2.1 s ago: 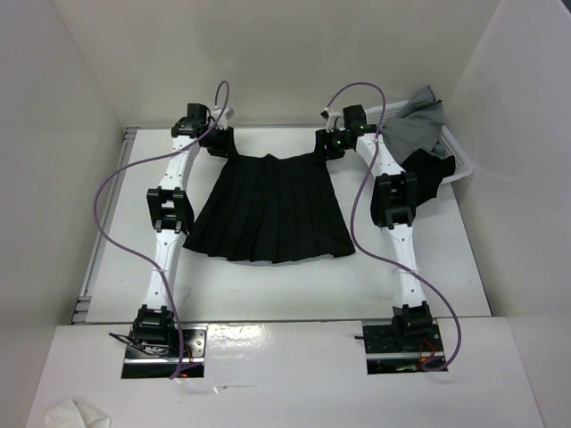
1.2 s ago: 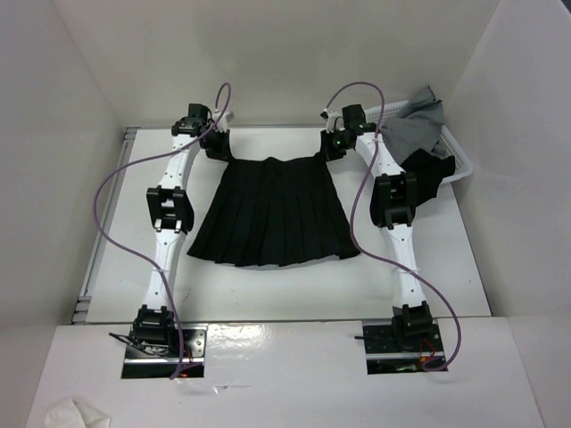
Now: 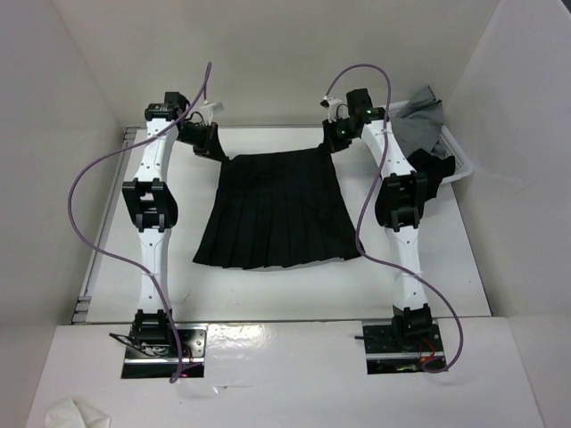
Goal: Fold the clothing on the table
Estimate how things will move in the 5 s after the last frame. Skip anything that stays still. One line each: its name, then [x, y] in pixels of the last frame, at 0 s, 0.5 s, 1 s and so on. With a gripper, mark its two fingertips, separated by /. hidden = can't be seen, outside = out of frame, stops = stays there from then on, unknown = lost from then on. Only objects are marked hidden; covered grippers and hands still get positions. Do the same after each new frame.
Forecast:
black pleated skirt: [277, 211] [285, 210] [292, 237] [292, 258] [289, 271] [289, 276] stops
robot's left gripper: [227, 161]/[227, 161] [226, 171]/[226, 171] [230, 194]/[230, 194] [231, 225]/[231, 225] [225, 244]/[225, 244] [219, 253]/[225, 261] [220, 240]/[232, 251] [220, 247]/[234, 258] [213, 249]/[232, 261] [200, 234]/[222, 242] [169, 213]/[195, 216]
robot's right gripper: [322, 154]/[322, 154] [326, 148]/[326, 148] [332, 180]/[332, 180] [332, 226]/[332, 226] [338, 260]/[338, 260] [337, 285]/[338, 279] [337, 267]/[343, 250] [340, 275]/[348, 257] [337, 281]/[346, 264] [330, 294]/[338, 276] [317, 294]/[328, 276]

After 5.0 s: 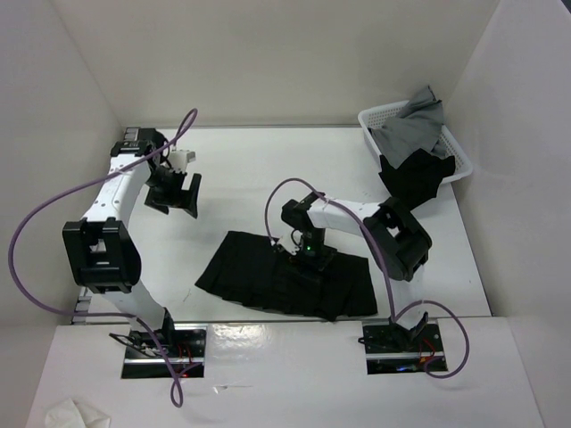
black pleated skirt: [288, 276] [275, 257] [272, 235] [270, 213] [269, 210] stops
robot's left gripper: [169, 213]/[195, 216] [162, 212]/[189, 214] [163, 212]/[190, 214] [165, 211]/[191, 213] [175, 213]/[199, 213] [193, 219]/[213, 216] [198, 218]/[211, 216] [206, 214]/[220, 213] [213, 211]/[216, 211] stops
robot's right gripper: [317, 294]/[328, 276] [299, 266]/[315, 248] [292, 214]/[312, 202] [280, 201]/[303, 192] [281, 186]/[305, 179] [331, 171]/[356, 169] [330, 175]/[353, 171] [330, 177]/[354, 174] [334, 178]/[357, 175] [335, 196]/[357, 194] [332, 186]/[352, 184]

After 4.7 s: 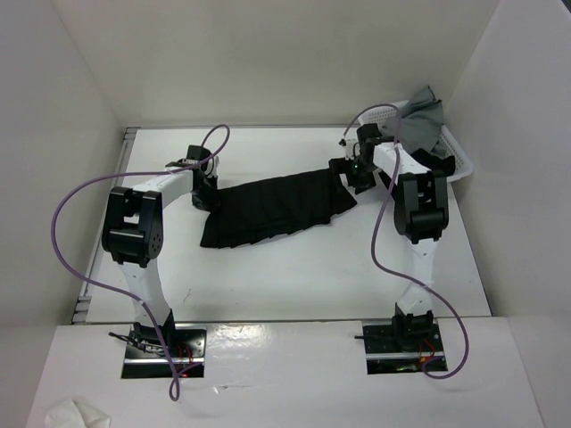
black pleated skirt: [273, 209] [273, 209] [273, 209] [272, 209] [272, 210] [271, 210] [266, 205] [259, 208] [253, 214] stops
robot's left gripper: [213, 211]/[215, 211] [213, 211]/[215, 211] [214, 211]/[215, 211] [214, 211]/[215, 211] [214, 211]/[216, 211] [215, 211]/[216, 211] [215, 212]/[217, 212] [217, 213]/[218, 213] [219, 215]/[220, 215] [221, 216]/[222, 216] [222, 218]/[224, 218]
robot's right gripper: [333, 196]/[354, 194] [332, 181]/[351, 180] [330, 180]/[344, 181] [321, 187]/[333, 187] [327, 196]/[330, 197] [329, 195]/[329, 195] [300, 170]/[300, 170] [276, 184]/[276, 184] [250, 195]/[250, 195] [237, 194]/[237, 194] [227, 204]/[238, 194]

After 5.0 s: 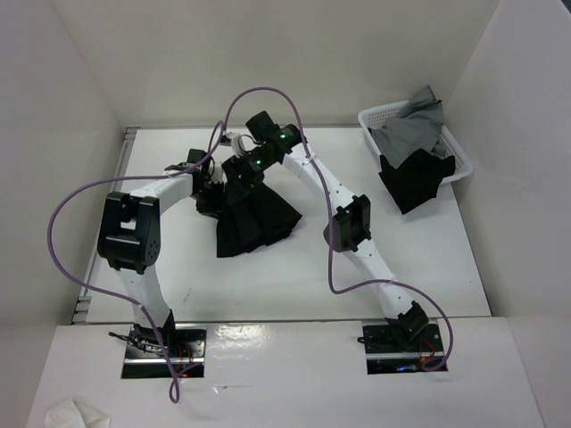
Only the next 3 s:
black pleated skirt: [253, 218] [249, 220] [245, 221] [238, 225] [233, 223] stops
robot's left gripper: [222, 218]/[224, 218] [179, 190]/[195, 188] [133, 195]/[159, 188] [131, 198]/[159, 194] [131, 200]/[160, 197] [136, 212]/[165, 209] [133, 214]/[163, 210]
robot's right gripper: [227, 204]/[238, 194] [229, 204]/[240, 192] [237, 210]/[249, 198] [241, 239]/[255, 224] [262, 185]/[282, 166] [376, 178]/[406, 176] [400, 197]/[431, 201]

